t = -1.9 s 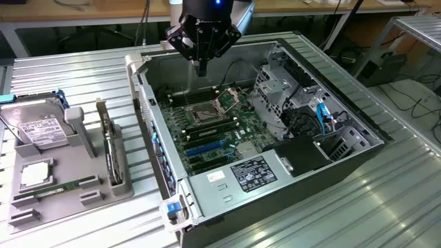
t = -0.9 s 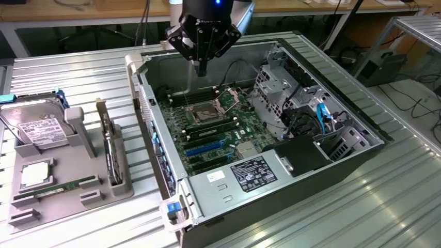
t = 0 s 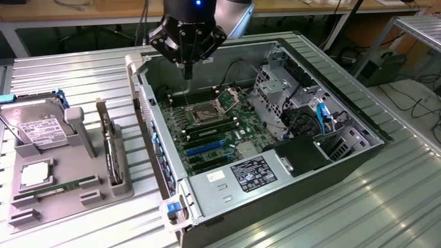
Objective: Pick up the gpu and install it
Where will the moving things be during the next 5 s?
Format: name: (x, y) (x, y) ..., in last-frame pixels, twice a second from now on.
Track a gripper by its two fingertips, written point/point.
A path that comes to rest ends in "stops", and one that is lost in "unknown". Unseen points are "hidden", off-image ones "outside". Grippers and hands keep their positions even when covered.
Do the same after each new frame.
gripper: (186, 77)/(186, 77) (174, 80)/(173, 80) (157, 85)/(156, 85) (144, 90)/(144, 90) (132, 96)/(131, 96) (118, 102)/(118, 102) (105, 108)/(105, 108) (101, 111)/(100, 111) stops

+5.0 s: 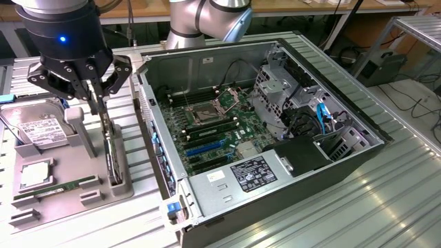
gripper: (103, 111)/(98, 111) (107, 112)/(91, 115) (104, 118)/(87, 121) (105, 122)/(88, 125) (106, 126)/(90, 129) (107, 129)/(92, 132) (108, 132)/(93, 135) (110, 136)/(94, 139) (111, 139)/(96, 142) (112, 143)/(98, 146) (115, 146)/(100, 149)

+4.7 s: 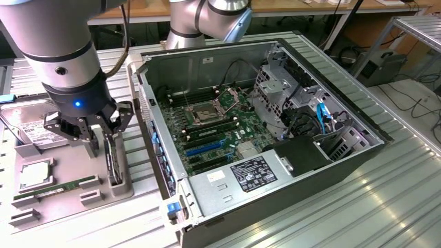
graphics card with black fan: (110, 149) (110, 149) (110, 149) (110, 149) (110, 149) (110, 149) (111, 149) (111, 149) (111, 149) (109, 146) (107, 140)
gripper: (113, 144)/(99, 147) (115, 147)/(101, 150) (116, 150)/(102, 153) (117, 151)/(103, 154) (114, 152)/(106, 154) (115, 152)/(106, 154) (115, 152)/(106, 154) (115, 152)/(106, 154) (115, 151)/(106, 153) (113, 148)/(105, 150) (111, 140)/(102, 142)

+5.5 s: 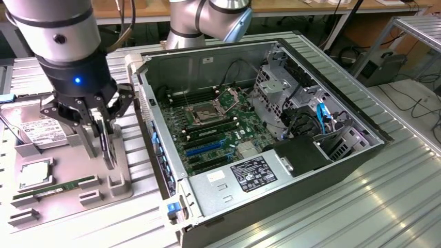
graphics card with black fan: (105, 133) (104, 125) (105, 114) (108, 104) (118, 95) (136, 85) (155, 84) (171, 83) (186, 84) (201, 84) (215, 85)
gripper: (109, 131)/(100, 133) (109, 123)/(99, 125) (110, 113)/(99, 116) (112, 105)/(101, 107) (122, 91)/(110, 94) (141, 77)/(129, 79) (157, 74)/(145, 76) (176, 71)/(165, 73) (190, 71)/(180, 73) (203, 74)/(194, 75) (221, 77)/(212, 79)

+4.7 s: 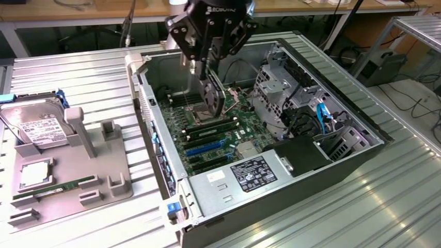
graphics card with black fan: (208, 85) (220, 86) (230, 87) (238, 87) stops
gripper: (212, 75)/(202, 77) (226, 78)/(218, 80) (239, 81)/(230, 82) (243, 82)/(235, 83) (243, 82)/(235, 83) (243, 82)/(235, 83) (243, 82)/(235, 83) (243, 82)/(236, 84) (242, 83)/(236, 86) stops

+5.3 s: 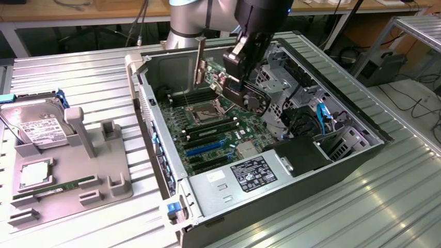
graphics card with black fan: (235, 88) (234, 89) (232, 90) (231, 92) (230, 94) (229, 96) (228, 99) (227, 103) (226, 107) (223, 111) (221, 115)
gripper: (241, 84)/(237, 89) (241, 85)/(237, 90) (240, 86)/(237, 92) (239, 88)/(237, 93) (238, 89)/(237, 95) (237, 91)/(238, 97) (236, 94)/(237, 100) (235, 96)/(237, 102) (234, 100)/(237, 105) (232, 103)/(236, 109) (223, 109)/(226, 115)

